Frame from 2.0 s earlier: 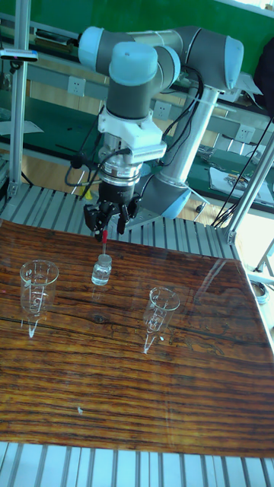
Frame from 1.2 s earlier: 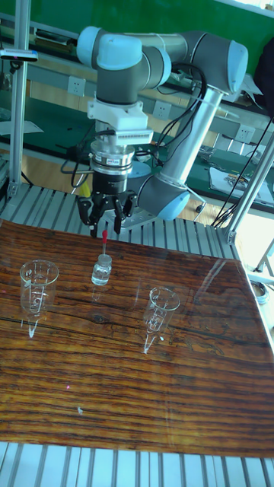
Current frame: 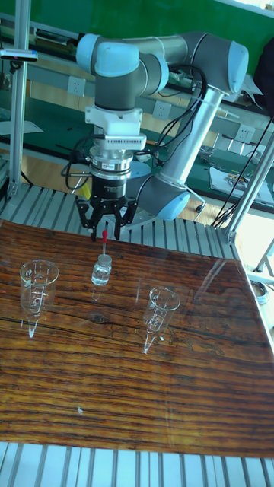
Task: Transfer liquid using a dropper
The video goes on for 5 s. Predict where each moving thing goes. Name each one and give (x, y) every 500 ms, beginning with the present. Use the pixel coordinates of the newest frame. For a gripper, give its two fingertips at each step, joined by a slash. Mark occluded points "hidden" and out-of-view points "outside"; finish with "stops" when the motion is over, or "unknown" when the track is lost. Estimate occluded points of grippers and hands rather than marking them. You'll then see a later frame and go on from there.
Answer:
black two-finger gripper: (94, 240)/(117, 239) (92, 236)/(115, 235) (93, 235)/(116, 234) (96, 238)/(119, 237) (99, 240)/(120, 240) (102, 243)/(122, 243) (105, 245)/(124, 245) (105, 250)/(122, 249) (103, 250)/(119, 249) (101, 246)/(115, 246) (101, 248)/(113, 247)

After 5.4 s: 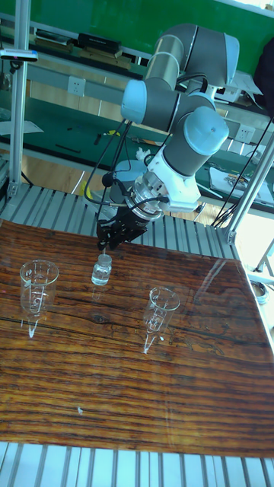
glass dropper with red bulb: (104, 254) (104, 254) (104, 254) (104, 254) (104, 254) (104, 255) (103, 255) (104, 255) (105, 251) (106, 247) (108, 240)
black two-finger gripper: (101, 249)/(112, 248) (101, 249)/(110, 248) (102, 249)/(109, 248) (101, 249)/(108, 248) (101, 249)/(108, 249) (101, 249)/(107, 249) (102, 249)/(106, 249) (103, 249)/(107, 248) (105, 244)/(109, 243) (106, 239)/(110, 239) (107, 231)/(111, 230)

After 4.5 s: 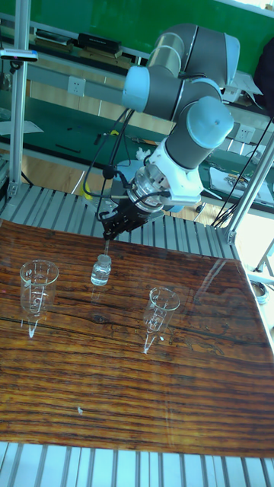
glass dropper with red bulb: (106, 247) (108, 240) (109, 232) (110, 224) (118, 225) (124, 226) (129, 228) (135, 229) (139, 231) (143, 234) (147, 236)
black two-finger gripper: (106, 239)/(110, 239) (107, 231)/(111, 230) (108, 222)/(113, 222) (110, 214)/(114, 214) (117, 215)/(121, 215) (123, 216)/(127, 216) (128, 218)/(132, 218) (133, 220)/(137, 220) (138, 222)/(142, 222) (142, 224)/(146, 224) (146, 225)/(149, 225)

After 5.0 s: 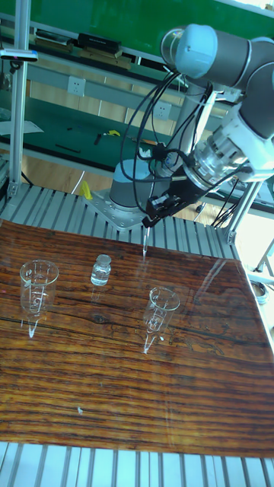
glass dropper with red bulb: (147, 236) (160, 247) (174, 258) (175, 265) (172, 271) (168, 279) (165, 287) (163, 292) (162, 295) (161, 298) (162, 299)
black two-finger gripper: (146, 225)/(149, 225) (159, 237)/(162, 237) (173, 249)/(175, 249) (174, 255)/(176, 255) (172, 261)/(174, 260) (168, 269)/(170, 268) (164, 277)/(166, 276) (162, 282)/(164, 281) (161, 286)/(163, 284) (160, 288)/(162, 287) (161, 290)/(163, 289)

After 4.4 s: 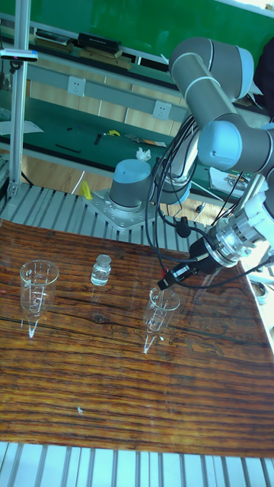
black two-finger gripper: (160, 288)/(162, 286) (161, 290)/(163, 288) (161, 292)/(163, 290) (161, 294)/(164, 292) (162, 295)/(164, 292) (162, 295)/(164, 293) (162, 296)/(164, 294) (162, 296)/(164, 294) (162, 296)/(164, 294) (160, 296)/(163, 293) (159, 296)/(162, 292)

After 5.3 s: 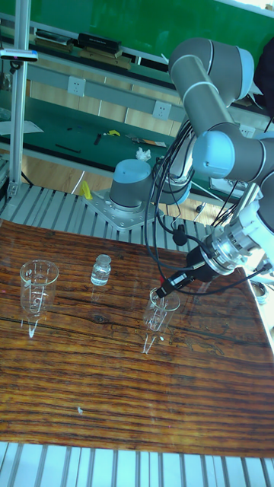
black two-finger gripper: (158, 296)/(161, 291) (160, 295)/(163, 290) (161, 294)/(164, 289) (161, 280)/(165, 276) (160, 274)/(166, 270) (158, 274)/(168, 270) (157, 274)/(169, 270) (156, 276)/(168, 271) (154, 278)/(167, 273) (153, 279)/(166, 275) (153, 281)/(166, 276)

